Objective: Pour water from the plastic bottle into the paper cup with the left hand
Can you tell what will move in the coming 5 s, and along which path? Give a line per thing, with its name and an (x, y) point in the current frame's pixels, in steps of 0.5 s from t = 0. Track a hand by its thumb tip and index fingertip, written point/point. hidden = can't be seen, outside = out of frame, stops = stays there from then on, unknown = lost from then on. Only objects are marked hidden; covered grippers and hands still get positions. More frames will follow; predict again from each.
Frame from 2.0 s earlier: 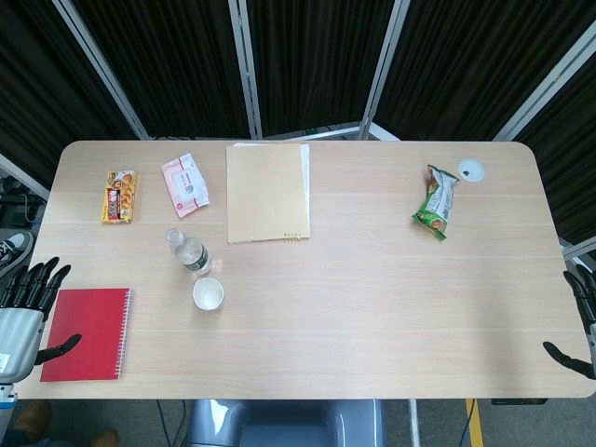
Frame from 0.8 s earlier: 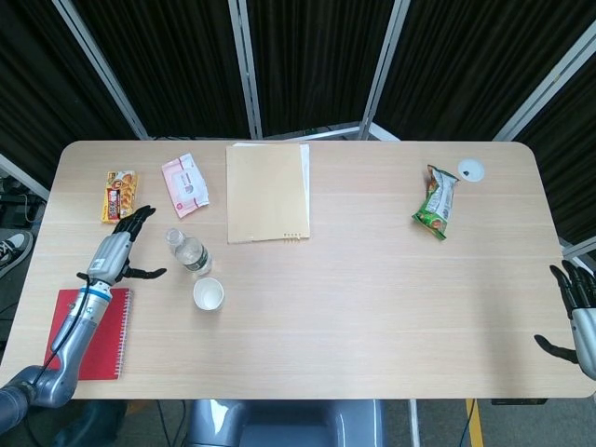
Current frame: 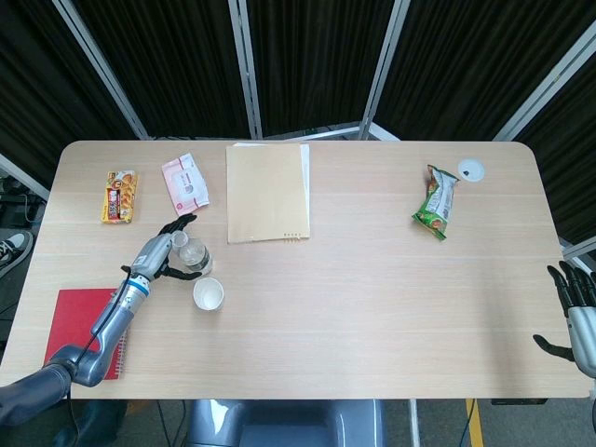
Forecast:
clear plastic water bottle: (194, 254) (195, 254) (196, 252) (196, 245) (187, 239) (164, 250) (156, 263) (161, 260) stops
left robot hand: (201, 274)/(197, 216) (207, 271)/(200, 215) (213, 269)/(209, 219) (213, 253)/(215, 239) (204, 247)/(205, 235) (175, 262)/(175, 235) (155, 279)/(167, 251) (155, 275)/(173, 247) (155, 272)/(175, 244) stops

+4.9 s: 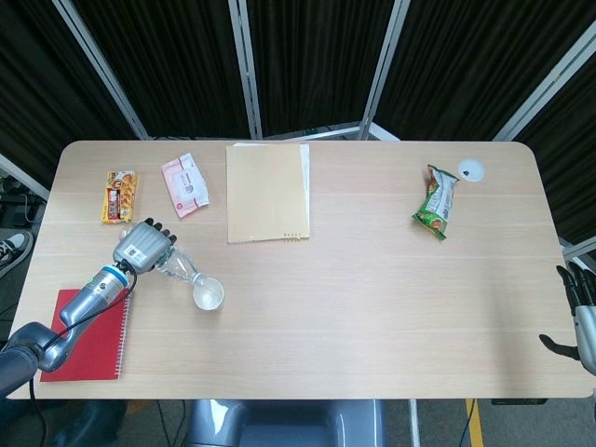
clear plastic water bottle: (161, 256) (161, 256) (163, 252) (174, 237) (185, 228) (182, 238) (185, 249) (189, 253) stops
left robot hand: (155, 269)/(174, 240) (155, 269)/(176, 240) (161, 267)/(177, 239) (188, 250)/(189, 224) (205, 236)/(208, 224) (201, 244)/(203, 235) (203, 253)/(205, 244) (205, 260)/(197, 228) (201, 266)/(187, 216) (173, 270)/(159, 212) (124, 287)/(109, 222)

